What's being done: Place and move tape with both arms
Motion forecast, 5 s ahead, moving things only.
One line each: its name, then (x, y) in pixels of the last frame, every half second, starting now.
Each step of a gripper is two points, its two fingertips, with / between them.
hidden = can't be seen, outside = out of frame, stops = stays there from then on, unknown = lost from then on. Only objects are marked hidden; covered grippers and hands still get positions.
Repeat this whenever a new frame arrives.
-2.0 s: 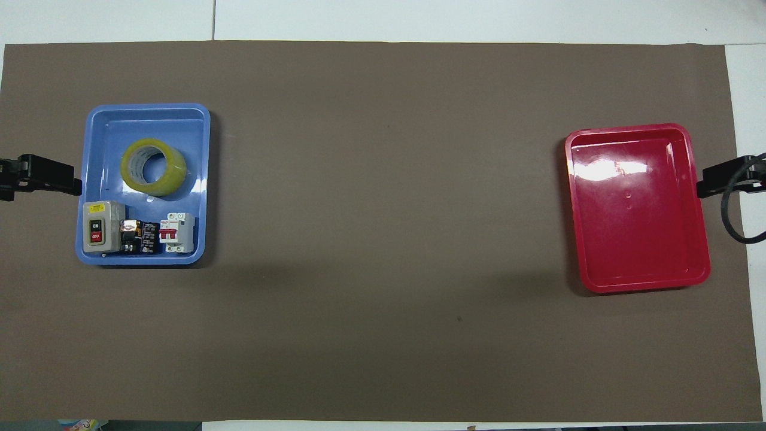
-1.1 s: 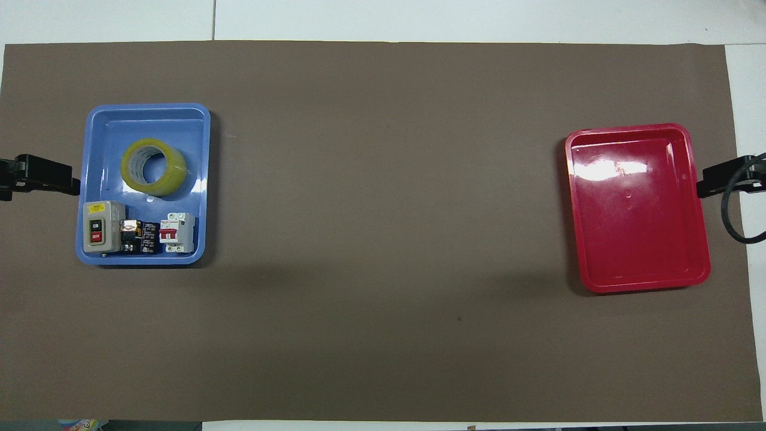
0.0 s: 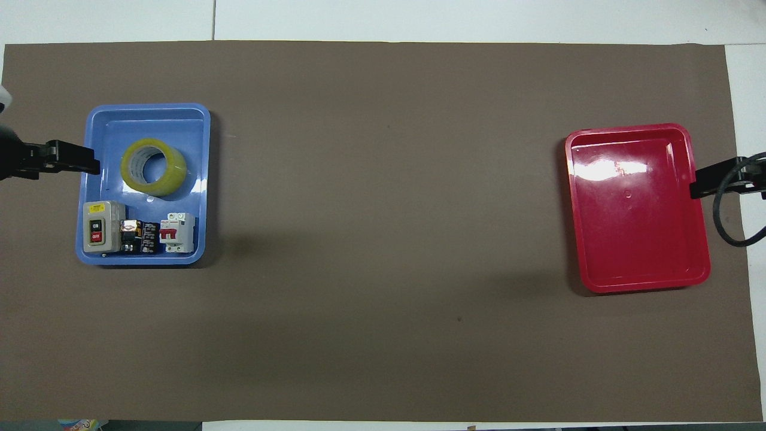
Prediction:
yellow tape roll: (153, 166) (153, 166) (153, 167) (155, 169) (161, 152) (305, 178) (386, 221) (398, 225) (384, 217) stops
robot's left gripper: (90, 163)/(32, 169) (123, 148)/(76, 153) (143, 162)/(103, 166) (136, 167)/(126, 168) (140, 154)/(129, 155) (279, 178)/(269, 180) (370, 224)/(361, 226) (379, 225)/(365, 228) (326, 188)/(280, 200) (213, 185)/(164, 191) (72, 169)/(15, 179)
robot's right gripper: (763, 190)/(696, 190) (703, 175)/(638, 183) (685, 179)/(624, 185) (687, 195)/(627, 198) (699, 197)/(639, 197) (738, 197)/(677, 193) (757, 200)/(697, 195) (752, 199)/(693, 195) (645, 184)/(588, 187) (492, 186)/(442, 189) (437, 201)/(393, 205)

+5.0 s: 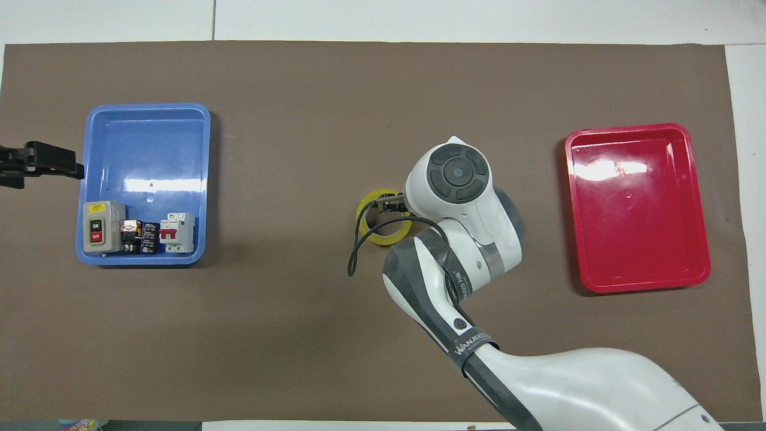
yellow tape roll: (384, 217) (384, 217) (399, 210) (522, 181) (621, 180) (642, 195) (635, 205) stops
robot's left gripper: (74, 169)/(17, 179) (46, 189)/outside (59, 194)/outside (57, 188)/outside stops
robot's right gripper: (438, 201)/(394, 205) (431, 207)/(395, 210) (417, 210)/(408, 210) (518, 179)/(507, 179) (666, 178)/(656, 178) (674, 194)/(664, 195) (660, 202)/(650, 203) (681, 195)/(646, 198) (749, 173)/(696, 179) outside/(726, 182) outside/(729, 187)

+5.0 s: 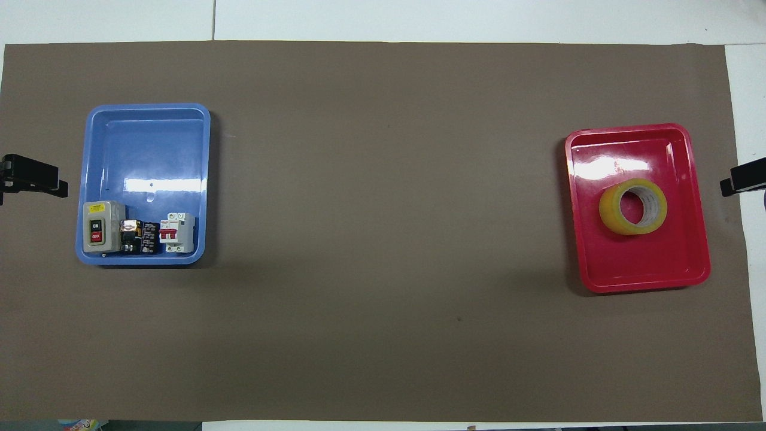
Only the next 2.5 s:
robot's right gripper: outside/(729, 187) outside/(727, 186) outside/(707, 180) outside/(700, 170) stops

